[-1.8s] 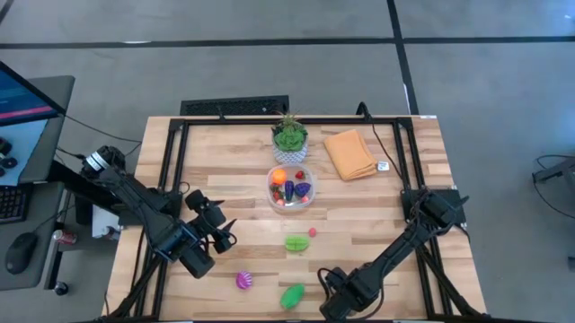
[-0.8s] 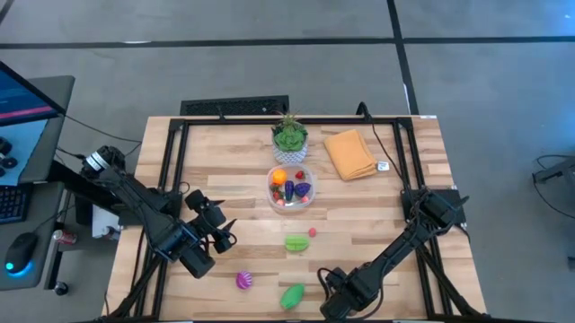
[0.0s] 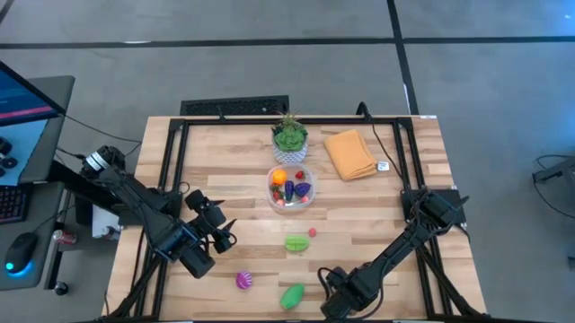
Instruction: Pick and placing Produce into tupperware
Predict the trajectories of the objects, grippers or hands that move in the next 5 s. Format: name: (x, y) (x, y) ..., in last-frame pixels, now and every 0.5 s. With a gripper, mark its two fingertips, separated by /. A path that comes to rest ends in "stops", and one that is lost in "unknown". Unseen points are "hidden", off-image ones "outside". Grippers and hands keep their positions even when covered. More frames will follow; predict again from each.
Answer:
robot's right gripper: (342, 309)/(355, 298) (345, 300)/(358, 289) (342, 272)/(356, 262) (341, 237)/(355, 228) (320, 207)/(334, 196) (305, 179)/(318, 168) (299, 174)/(310, 164) (293, 170)/(304, 162) (288, 181)/(299, 172) stops

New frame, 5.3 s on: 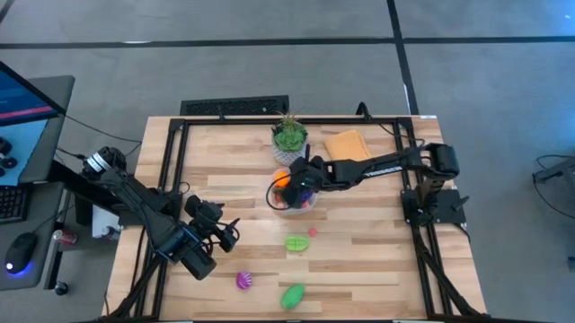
robot's right gripper: (285, 186)/(297, 173) (301, 198)/(312, 183) (317, 233)/(326, 214) (317, 245)/(325, 228) (316, 241)/(324, 227) (315, 240)/(320, 225) (313, 238)/(316, 223) (314, 240)/(315, 224) stops

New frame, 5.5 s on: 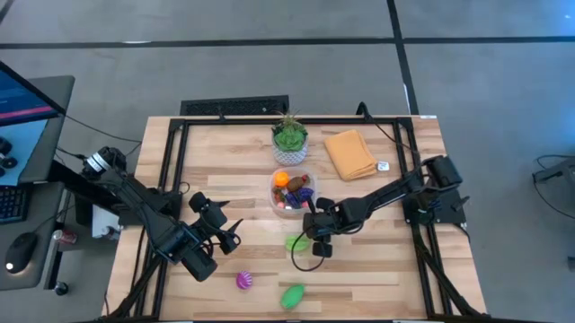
robot's right gripper: (313, 235)/(314, 227) (312, 220)/(313, 212) (309, 201)/(311, 193) (304, 198)/(306, 191) (303, 204)/(305, 197) (303, 204)/(305, 197) (303, 204)/(306, 193) (307, 225)/(309, 212) (301, 245)/(302, 231) (301, 248)/(301, 232) (298, 250)/(299, 229)

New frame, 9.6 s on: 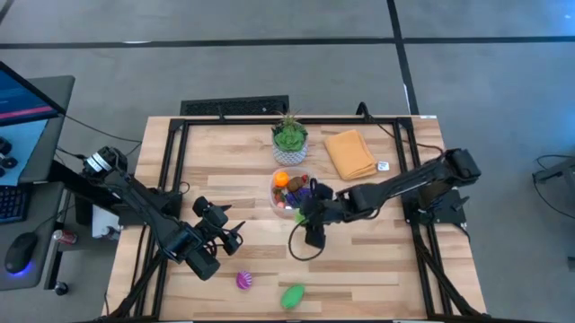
light green starfruit: (306, 214) (304, 190) (302, 174) (302, 172) (301, 172) (301, 174) (300, 177) stops
robot's right gripper: (301, 225)/(304, 211) (300, 199)/(305, 186) (299, 178)/(306, 167) (298, 183)/(304, 172) (301, 178)/(308, 168) (300, 178)/(309, 169) (298, 184)/(307, 175) (297, 185)/(305, 175) (295, 186)/(304, 175) (294, 189)/(305, 175) (300, 186)/(310, 171)

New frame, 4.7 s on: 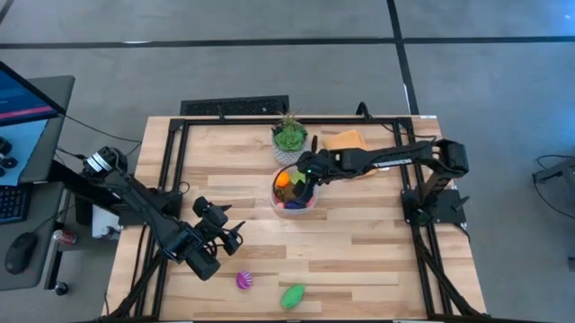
robot's left gripper: (232, 206)/(244, 221) (231, 210)/(242, 226) (235, 247)/(236, 268) (241, 265)/(233, 286) (252, 274)/(241, 292) (250, 270)/(238, 287) (250, 273)/(239, 290) (253, 273)/(242, 290) (251, 271)/(240, 288) stops
robot's right gripper: (296, 186)/(306, 171) (304, 199)/(311, 182) (319, 249)/(321, 227) (334, 269)/(337, 247) (346, 279)/(351, 258) stops

